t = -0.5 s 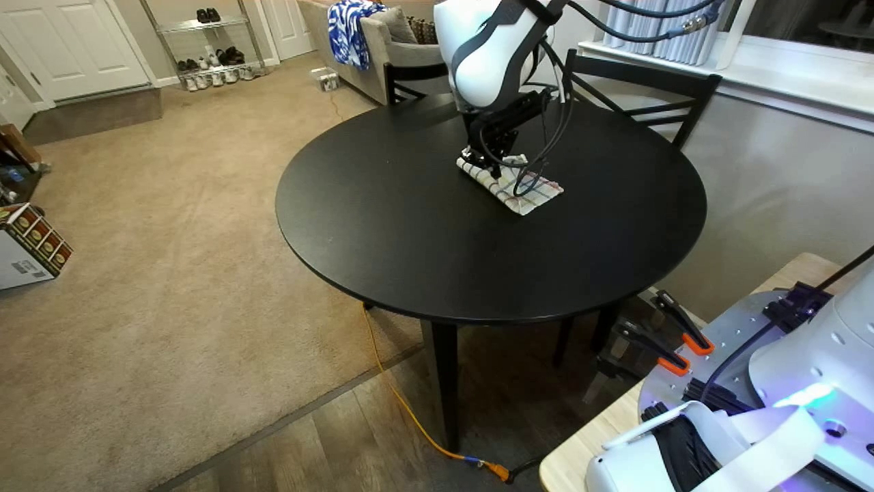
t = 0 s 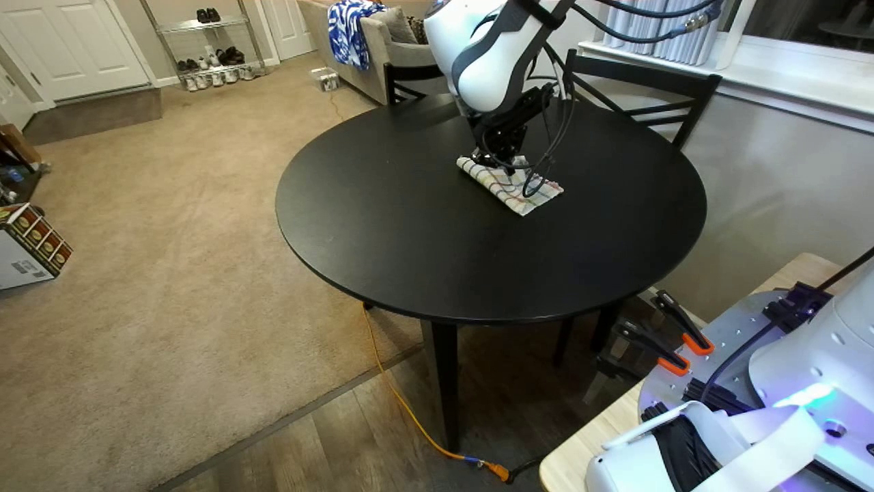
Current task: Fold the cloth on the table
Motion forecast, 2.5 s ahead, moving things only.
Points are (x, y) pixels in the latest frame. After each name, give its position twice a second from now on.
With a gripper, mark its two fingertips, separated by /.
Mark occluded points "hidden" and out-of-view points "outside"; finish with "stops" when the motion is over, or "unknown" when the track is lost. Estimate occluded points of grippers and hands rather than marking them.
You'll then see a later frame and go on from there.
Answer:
gripper: (510, 172)/(510, 172) (539, 157)/(539, 157) (558, 154)/(558, 154) (556, 158)/(540, 167) (529, 150)/(497, 167) (514, 154)/(478, 171)

